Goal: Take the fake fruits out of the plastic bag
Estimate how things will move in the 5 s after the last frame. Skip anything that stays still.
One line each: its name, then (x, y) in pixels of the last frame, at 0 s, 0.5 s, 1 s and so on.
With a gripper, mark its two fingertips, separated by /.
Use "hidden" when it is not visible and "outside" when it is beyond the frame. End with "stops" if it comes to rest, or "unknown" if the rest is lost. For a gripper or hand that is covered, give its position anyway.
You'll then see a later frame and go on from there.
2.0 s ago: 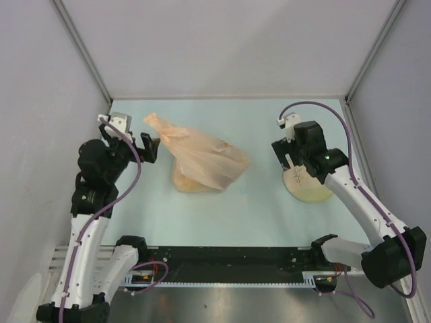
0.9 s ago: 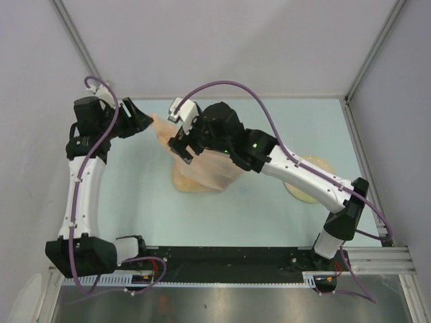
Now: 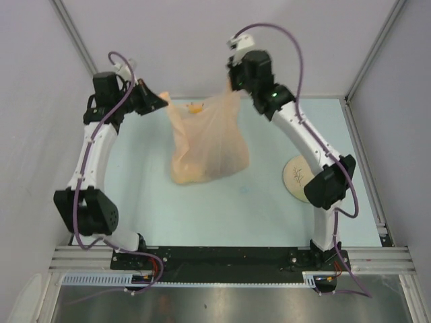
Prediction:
translucent peach plastic bag: (208, 139) (210, 103) (160, 126) (162, 139) (165, 145) stops
cream and green plate: (310, 178) (310, 178) (310, 178) (310, 178) (310, 178) (305, 177) (253, 179) (226, 192) stops
robot's left gripper: (168, 103)/(168, 103) (165, 50)/(165, 50) (144, 110)/(144, 110) (168, 160)/(172, 162) (168, 147)/(177, 151) (165, 145)/(174, 149) (159, 140)/(170, 144) (153, 135)/(164, 138) (156, 140)/(171, 145) (168, 143)/(180, 143) (175, 133)/(181, 132)
robot's right gripper: (228, 75)/(228, 75) (243, 44)/(243, 44) (211, 82)/(211, 82) (238, 125)/(250, 118) (293, 174)/(293, 174) (280, 171)/(280, 171) (228, 190)/(228, 190) (202, 196)/(202, 193) (213, 133)/(221, 123) (206, 142)/(215, 131) (197, 146)/(205, 134)

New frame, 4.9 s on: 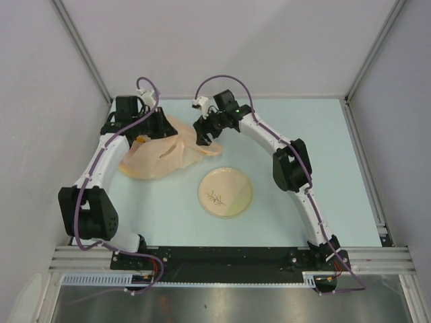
translucent peach plastic bag: (165, 148) (165, 148) (165, 148) (163, 149) (164, 148) (164, 148) (167, 148) (176, 123) (214, 119) (236, 105) (264, 97)
robot's left gripper: (176, 132)/(177, 132) (170, 132)/(184, 132) (164, 138)/(179, 144) (172, 141)/(175, 142) (172, 143)/(178, 145) (177, 147)/(190, 150) (178, 149)/(190, 148) (186, 90)/(186, 90) (216, 94)/(216, 94) (215, 75)/(215, 75) (213, 53)/(213, 53)
robot's right gripper: (198, 144)/(206, 133) (201, 146)/(209, 137) (199, 153)/(207, 143) (197, 157)/(204, 144) (206, 150)/(207, 148) (203, 145)/(203, 145) (202, 144)/(202, 144) (217, 88)/(217, 88) (265, 79)/(265, 79) (300, 60)/(300, 60) (306, 45)/(306, 45)

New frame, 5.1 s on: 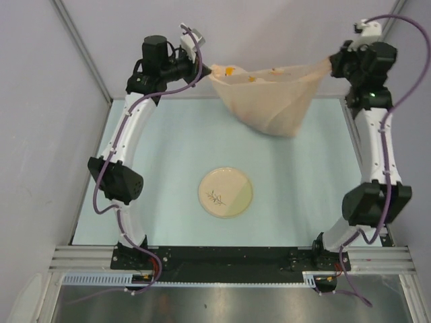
translucent peach plastic bag: (271, 96) (280, 132) (278, 137) (279, 137) (280, 136) (280, 133) (276, 136) (278, 134) stops
yellow lemon: hidden hidden (291, 141) (289, 145) (288, 144) (287, 140) (283, 151) (286, 155) stops
robot's left gripper: (210, 71)/(210, 71) (219, 135)/(219, 135) (237, 140)/(237, 140) (239, 138)/(239, 138) (239, 135)/(239, 135) (240, 134)/(240, 134) (241, 134)/(241, 134) (241, 135)/(241, 135) (242, 134)/(242, 134) (244, 138)/(244, 138) (246, 139)/(246, 139)
robot's right gripper: (330, 57)/(330, 57) (320, 120)/(341, 118) (281, 111)/(288, 106) (256, 145)/(256, 145) (272, 145)/(272, 145) (286, 110)/(286, 110) (266, 136)/(271, 132) (269, 134)/(282, 122) (280, 129)/(292, 113) (279, 125)/(282, 119) (271, 125)/(272, 122)

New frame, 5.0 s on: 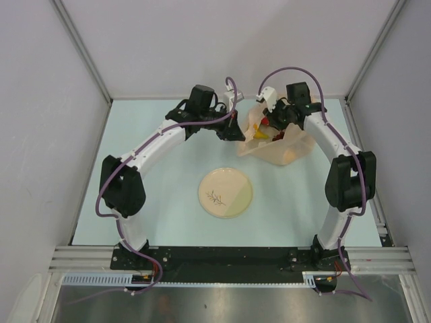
robot's left gripper: (245, 139)/(245, 139) (248, 135)/(248, 135) (249, 134)/(249, 134) (249, 134)/(249, 134) (250, 131)/(250, 131) (250, 129)/(250, 129) (250, 130)/(250, 130) (251, 131)/(251, 131) stops
robot's right gripper: (270, 125)/(272, 123) (286, 151)/(289, 149) (279, 124)/(282, 121) (278, 115)/(280, 112) (275, 129)/(276, 126) (278, 123)/(280, 120) (289, 120)/(294, 111) (283, 122)/(286, 116) (286, 122)/(289, 115) (283, 127)/(287, 119) (284, 131)/(287, 124)

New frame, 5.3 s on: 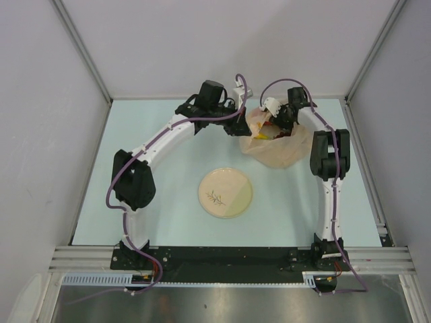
translucent peach plastic bag: (279, 135) (279, 135) (280, 135) (284, 131) (282, 129) (279, 131) (274, 133) (267, 142) (264, 147) stops
red dragon fruit: (271, 118) (271, 118) (271, 118) (271, 118) (271, 117) (268, 116) (263, 115) (258, 139) (259, 155) stops
yellow lemon: hidden hidden hidden hidden hidden hidden (274, 153) (275, 160) (278, 166) (279, 168) (280, 169)
robot's left gripper: (252, 134)/(252, 134) (254, 136)/(254, 136) (255, 134)/(255, 134) (260, 114)/(260, 114) (260, 113)/(260, 113) (260, 114)/(260, 114) (259, 116)/(259, 116) (236, 130)/(236, 130) (227, 127)/(227, 127) (234, 126)/(234, 126) (236, 124)/(236, 124)
robot's right gripper: (281, 128)/(285, 121) (282, 125)/(282, 125) (276, 118)/(276, 118) (284, 122)/(288, 115) (283, 117)/(286, 109) (284, 120)/(285, 119) (281, 117)/(281, 117) (277, 150)/(277, 150) (277, 158)/(281, 152) (270, 146)/(271, 143) (280, 164)/(281, 157)

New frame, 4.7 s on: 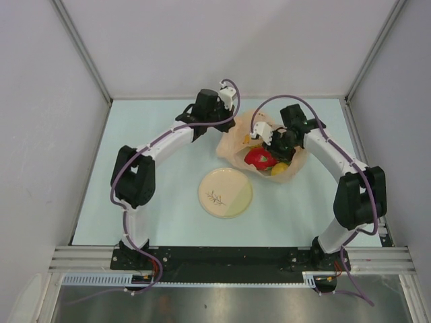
red dragon fruit: (261, 158) (260, 158) (261, 152) (251, 150) (224, 175) (214, 185) (207, 185) stops
yellow lemon: (279, 169) (280, 170) (280, 169) (278, 163) hidden (270, 162) (270, 162) (270, 162) hidden (271, 163) (271, 164)
robot's left gripper: (235, 124)/(235, 124) (235, 127)/(235, 127) (234, 127)/(234, 127) (237, 122)/(237, 122) (232, 119)/(238, 122) (175, 105)/(196, 114) (172, 168)/(188, 172) (174, 165)/(189, 167) (177, 156)/(191, 158) (198, 125)/(212, 131) (213, 129)/(227, 137)
robot's right gripper: (273, 156)/(273, 155) (278, 164)/(280, 157) (278, 161)/(278, 161) (274, 153)/(274, 153) (247, 167)/(247, 167) (234, 176)/(234, 176) (223, 179)/(223, 179) (223, 177)/(218, 172) (227, 171)/(218, 150) (254, 143)/(267, 124) (255, 158)/(266, 147)

